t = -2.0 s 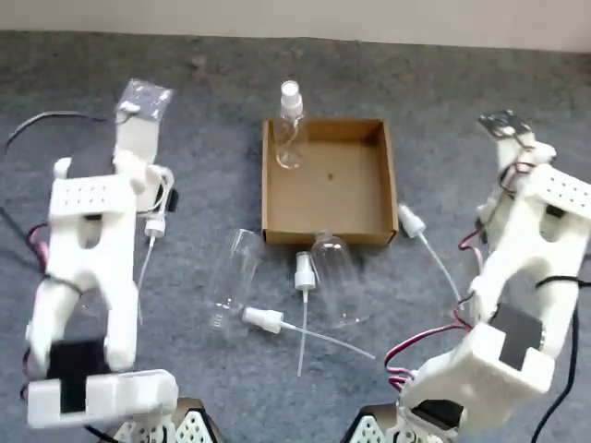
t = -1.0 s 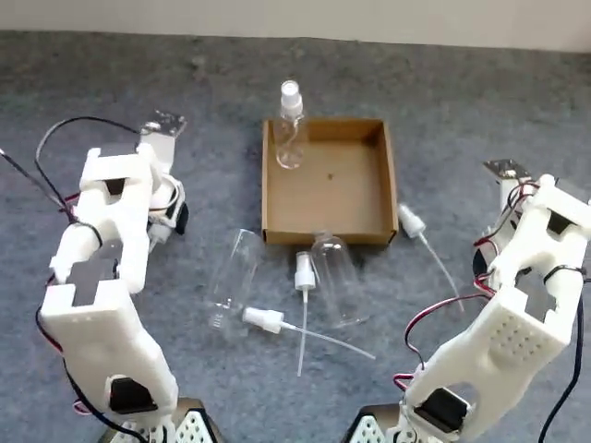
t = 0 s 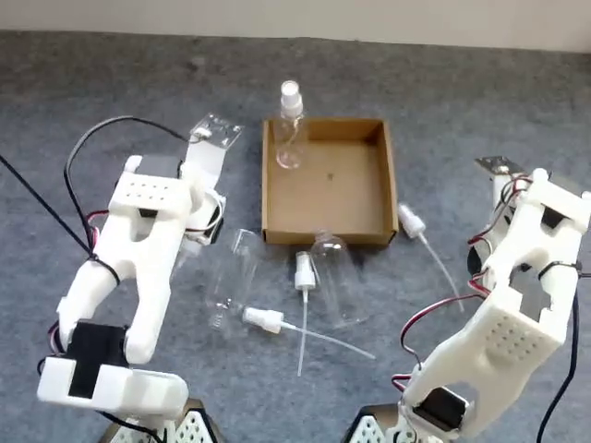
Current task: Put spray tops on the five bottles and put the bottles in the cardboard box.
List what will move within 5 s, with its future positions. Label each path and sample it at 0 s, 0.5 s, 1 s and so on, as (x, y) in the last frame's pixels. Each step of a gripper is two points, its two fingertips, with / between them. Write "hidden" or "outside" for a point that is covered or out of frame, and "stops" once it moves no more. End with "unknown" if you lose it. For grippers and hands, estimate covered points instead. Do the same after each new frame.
white spray top with tube: (184, 259) (182, 266) (169, 257) (156, 247) (141, 228) (114, 174) (128, 171) (175, 184) (212, 200) (227, 197) (235, 180)
clear plastic bottle: hidden hidden hidden hidden hidden hidden (250, 267) (253, 273) (261, 271) (270, 256) (278, 233)
left gripper: (185, 240)/(201, 244) (185, 246)/(201, 250) (171, 228)/(189, 231) (157, 210)/(178, 213) (137, 187)/(162, 188) (83, 149)/(123, 142) (95, 148)/(132, 136) (149, 164)/(182, 158) (189, 180)/(219, 178) (197, 188)/(229, 187) (196, 193)/(233, 193)
right gripper: (475, 265)/(513, 276) (465, 252)/(503, 261) (439, 230)/(478, 235) (413, 207)/(452, 210) (364, 204)/(404, 199) (238, 262)/(278, 238) (218, 267)/(259, 242) (213, 269)/(258, 247) (218, 272)/(264, 250) (226, 257)/(272, 235) (232, 229)/(281, 209)

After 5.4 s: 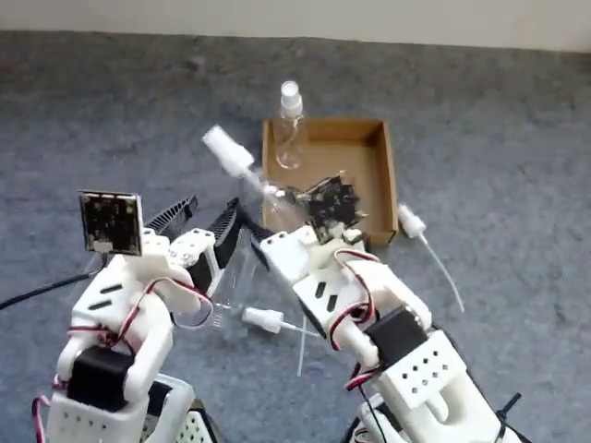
white spray top with tube: (242, 166) (256, 166) (236, 211) (237, 205) (243, 205) (241, 210) (235, 223) (237, 232) (237, 232) (242, 233) (248, 234)
clear plastic bottle: (284, 214) (286, 210) (272, 255) (271, 254) (276, 249) (279, 248) (277, 257) (281, 267) stops
left gripper: (195, 197)/(236, 198) (178, 203)/(224, 209) (161, 181)/(204, 181) (166, 173)/(209, 174) (147, 176)/(192, 174) (124, 167)/(170, 162) (127, 153)/(175, 146) (151, 159)/(200, 155) (140, 169)/(187, 166) (149, 180)/(193, 181) (181, 197)/(224, 203)
right gripper: (237, 207)/(288, 188) (249, 205)/(297, 187) (232, 252)/(278, 232) (230, 251)/(277, 231) (239, 246)/(283, 227) (243, 248)/(286, 226) (241, 260)/(285, 234) (245, 269)/(287, 239) stops

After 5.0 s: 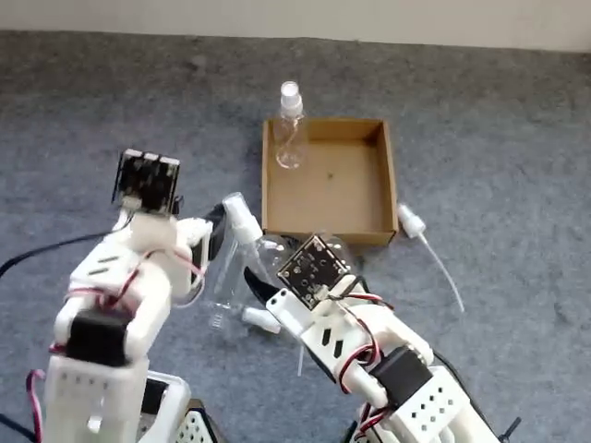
white spray top with tube: (248, 234) (246, 235) (248, 236) (244, 236) (255, 182) (240, 141) (244, 155) (307, 132) (331, 117) (344, 107) (357, 98)
clear plastic bottle: (281, 267) (281, 267) (281, 267) (281, 267) (287, 221) (268, 183) (261, 186) (313, 160) (335, 148) (348, 141) (360, 135)
left gripper: (181, 197)/(224, 203) (133, 195)/(187, 194) (171, 175)/(216, 179) (174, 195)/(221, 202) (168, 209)/(216, 216) (195, 214)/(247, 242) (214, 210)/(271, 251) (202, 204)/(271, 233) (193, 204)/(265, 228) (184, 205)/(258, 227) (175, 207)/(250, 226)
right gripper: (246, 268)/(287, 239) (245, 268)/(287, 239) (245, 268)/(287, 239) (245, 268)/(288, 239) (252, 219)/(299, 197) (231, 180)/(281, 162) (223, 185)/(273, 168) (279, 163)/(327, 147) (306, 150)/(352, 137) (323, 141)/(368, 132) (340, 132)/(383, 127)

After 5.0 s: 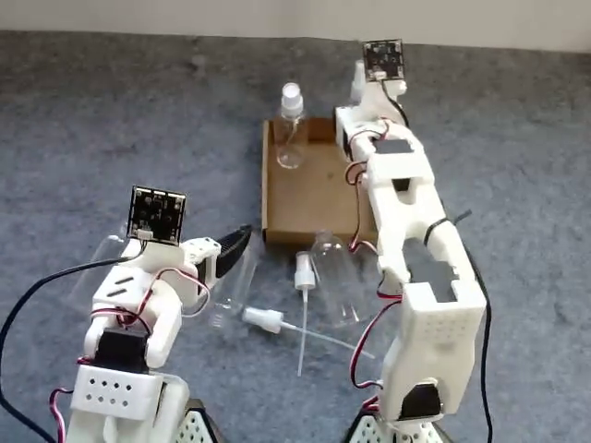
clear plastic bottle: (338, 281) (338, 281) (338, 281) (338, 281) (338, 281) (338, 281) (338, 281) hidden hidden (367, 263) (468, 246)
left gripper: (175, 207)/(250, 226) (175, 207)/(250, 226) (175, 207)/(250, 226) (175, 207)/(250, 226) (175, 207)/(250, 226) (175, 207)/(250, 226) (175, 207)/(250, 227) (175, 207)/(250, 227) (175, 207)/(250, 227) (177, 207)/(251, 228) (210, 225)/(267, 251)
right gripper: (340, 132)/(383, 127) (338, 132)/(387, 126) (336, 132)/(390, 125) (338, 124)/(397, 117) (346, 104)/(408, 98) (344, 156)/(402, 145) (340, 226)/(392, 210) (326, 272)/(374, 252) (313, 297)/(357, 275) (350, 283)/(388, 268) (449, 275)/(487, 271)

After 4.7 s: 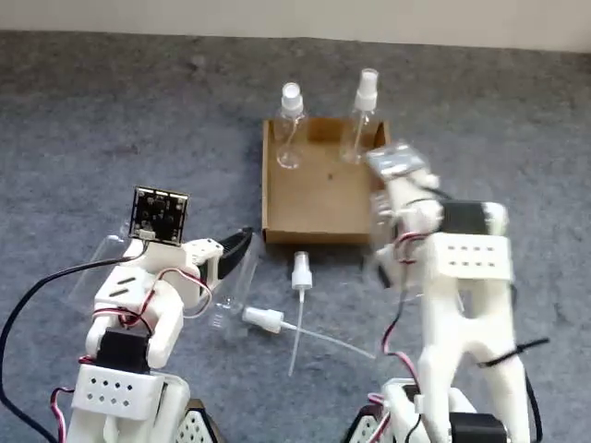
clear plastic bottle: (393, 246) (517, 246) (515, 271) (517, 277) (524, 281) (531, 284) (537, 290) stops
white spray top with tube: (301, 291) (301, 291) (301, 291) (298, 291) (292, 291) (295, 290) (339, 281) (339, 282) (340, 282) (325, 281) (317, 285)
white spray top with tube: (284, 326) (284, 326) (284, 326) (284, 326) (284, 326) (272, 319) (238, 299) stops
clear plastic bottle: (234, 278) (234, 278) hidden hidden hidden hidden (212, 280) (212, 280) hidden hidden hidden
left gripper: (178, 208)/(252, 229) (231, 236)/(277, 266) (275, 253)/(312, 273) (279, 258)/(310, 274) (280, 263)/(306, 276) (280, 265)/(304, 278) (290, 258)/(316, 271) (307, 247)/(340, 262) (321, 257)/(349, 269) (319, 258)/(343, 269) (309, 259)/(333, 269)
right gripper: (379, 270)/(416, 258) (496, 278)/(534, 279) (496, 298)/(534, 301) (497, 303)/(536, 304) (503, 306)/(542, 306) (511, 308)/(549, 309) (516, 313)/(555, 314) stops

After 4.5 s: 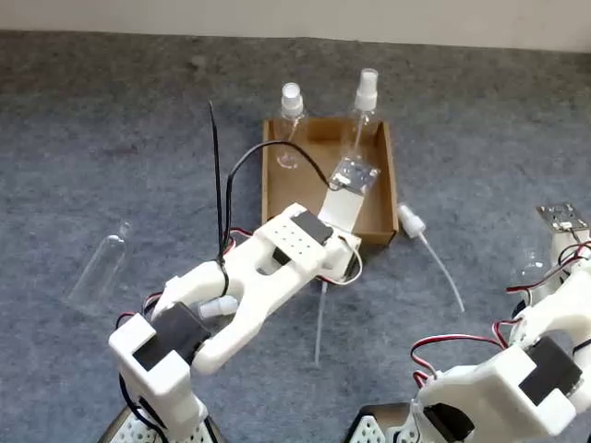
clear plastic bottle: (537, 290) (537, 290) (537, 290) (537, 290) (540, 292) (543, 293) (531, 279) (519, 264) hidden hidden hidden
white spray top with tube: (325, 281) (317, 285) (308, 289) (300, 290) (302, 272) (280, 219) (212, 209) (185, 254) stops
left gripper: (319, 258)/(343, 269) (309, 259)/(333, 269) (298, 259)/(323, 270) (296, 263)/(318, 273) (304, 246)/(322, 256) (279, 196)/(302, 204) (206, 189)/(232, 194) (178, 228)/(200, 231) stops
right gripper: (516, 313)/(555, 314) (517, 313)/(556, 314) (518, 314)/(557, 315) (518, 314)/(557, 315) (520, 315)/(559, 316) (521, 315)/(559, 316) (506, 300)/(545, 304) (492, 281)/(530, 289) (497, 275)/(534, 287) (500, 275)/(537, 287) (458, 225)/(498, 230)

